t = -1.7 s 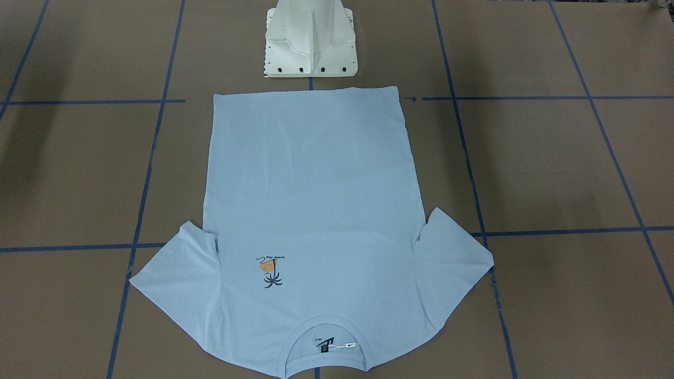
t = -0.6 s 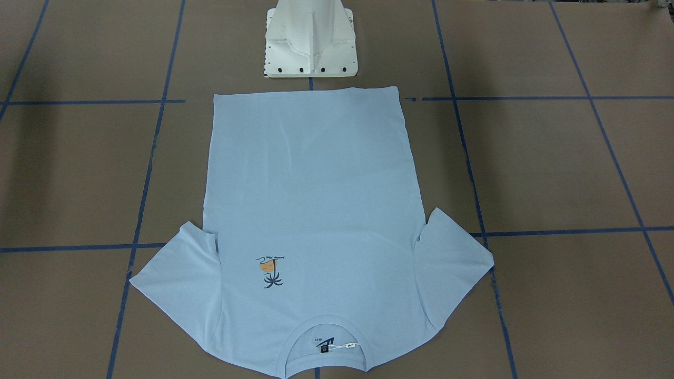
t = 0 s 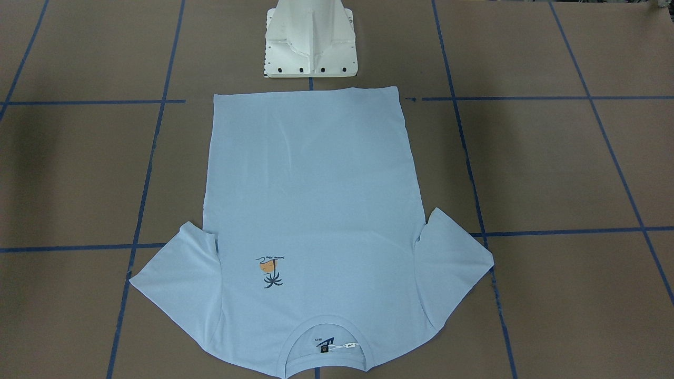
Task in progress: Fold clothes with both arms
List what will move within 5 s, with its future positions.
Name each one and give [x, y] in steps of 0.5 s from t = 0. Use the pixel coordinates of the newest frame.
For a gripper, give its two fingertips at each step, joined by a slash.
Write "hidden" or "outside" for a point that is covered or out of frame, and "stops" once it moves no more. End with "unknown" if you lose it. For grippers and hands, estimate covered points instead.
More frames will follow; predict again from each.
robot's right gripper: outside outside [90, 267]/[52, 277] [137, 274]/[110, 280] [144, 281]/[119, 286] [144, 281]/[124, 285] [142, 284]/[141, 285] [173, 277]/[173, 277] [239, 272]/[239, 272] [264, 267]/[261, 267] [283, 266]/[252, 266]

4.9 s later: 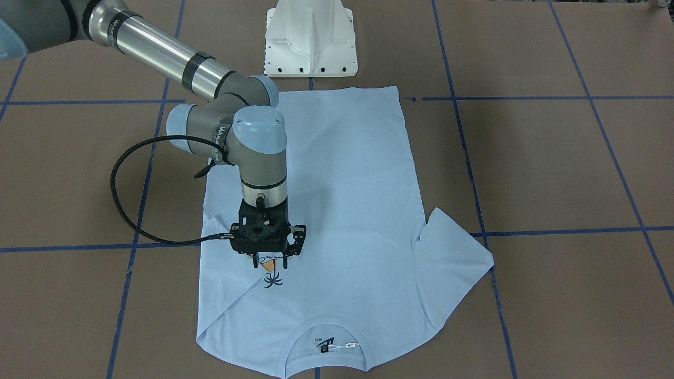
robot's left gripper: outside outside/[670, 169] [625, 224]/[585, 212] [531, 254]/[505, 250] [504, 265]/[483, 263] [498, 265]/[480, 264] [496, 265]/[482, 264] [490, 265]/[487, 265] [476, 263]/[475, 263] [419, 249]/[418, 249] [393, 262]/[392, 262]
robot's right gripper: [284, 266]/[258, 266] [225, 271]/[174, 278] [47, 278]/outside outside stops

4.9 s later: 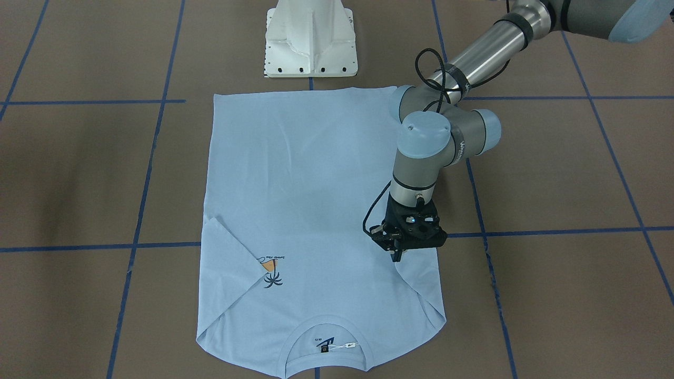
robot's left gripper: [396, 259]/[395, 259] [389, 267]/[388, 267] [401, 252]/[378, 251] [419, 211]/[381, 205] [409, 154]/[375, 145] [414, 108]/[384, 102] [401, 89]/[383, 89] [397, 88]/[385, 88] [394, 88]/[384, 88] stops
robot's right gripper: outside outside [35, 249]/outside [172, 182]/[127, 187] [233, 114]/[199, 115] [232, 87]/[204, 90] stops

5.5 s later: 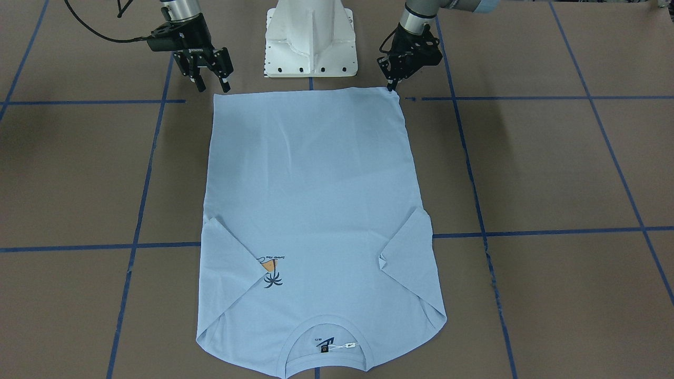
light blue T-shirt: [316, 237] [316, 237] [316, 237] [316, 237] [316, 236] [316, 235] [314, 203] [312, 157] [313, 180] [315, 203] [316, 214]
robot's left gripper: [390, 91]/[389, 91] [388, 92]/[388, 92] [388, 92]/[388, 92] [387, 92]/[387, 92] [387, 92]/[387, 92] [387, 91]/[386, 91] [388, 46]/[388, 46] [404, 10]/[403, 10] [415, 48]/[415, 48] [433, 107]/[432, 107] [432, 176]/[432, 176]
robot's right gripper: [227, 92]/[204, 92] [230, 92]/[208, 88] [229, 95]/[209, 91] [229, 98]/[210, 95] [220, 99]/[218, 99] [219, 98]/[219, 98] [207, 55]/[207, 55] [195, 25]/[194, 25] [197, 53]/[197, 53] [188, 113]/[187, 112] [203, 195]/[202, 195]

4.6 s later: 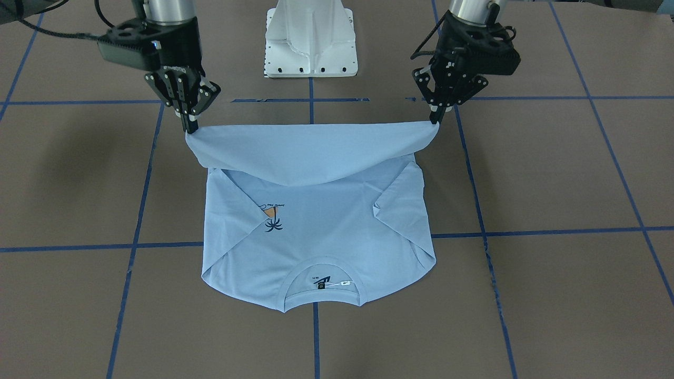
light blue T-shirt: [315, 208] [316, 215] [317, 222] [318, 226] stops
robot's left gripper: [434, 121]/[434, 120] [430, 192]/[430, 192] [429, 237]/[428, 237] [432, 247]/[431, 247] [436, 250]/[434, 250] [447, 243]/[418, 242] [437, 182]/[401, 176] [420, 161]/[392, 158] [419, 162]/[401, 161] [419, 162]/[403, 161] [412, 161]/[406, 161]
robot's right gripper: [192, 130]/[191, 130] [205, 210]/[204, 210] [208, 253]/[208, 253] [201, 263]/[200, 263] [199, 264]/[199, 263] [215, 264]/[189, 260] [221, 258]/[178, 256] stops

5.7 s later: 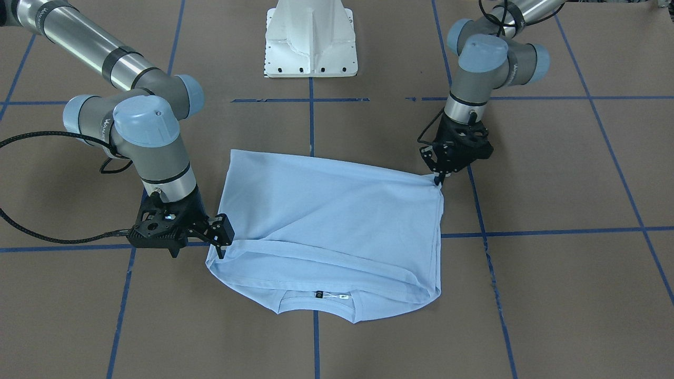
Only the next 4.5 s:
light blue T-shirt: [329, 236] [364, 257] [379, 268] [392, 277] [396, 280] stops
robot's left gripper: [437, 184]/[436, 184] [492, 249]/[491, 249] [517, 311]/[516, 311] [533, 311]/[513, 309] [534, 287]/[490, 278] stops
robot's right gripper: [222, 256]/[179, 255] [222, 256]/[179, 255] [220, 253]/[178, 253] [245, 248]/[203, 246] [291, 248]/[259, 245] [301, 247]/[281, 245] [301, 243]/[281, 241] [298, 242]/[280, 240] [295, 242]/[287, 241] [291, 242]/[290, 242]

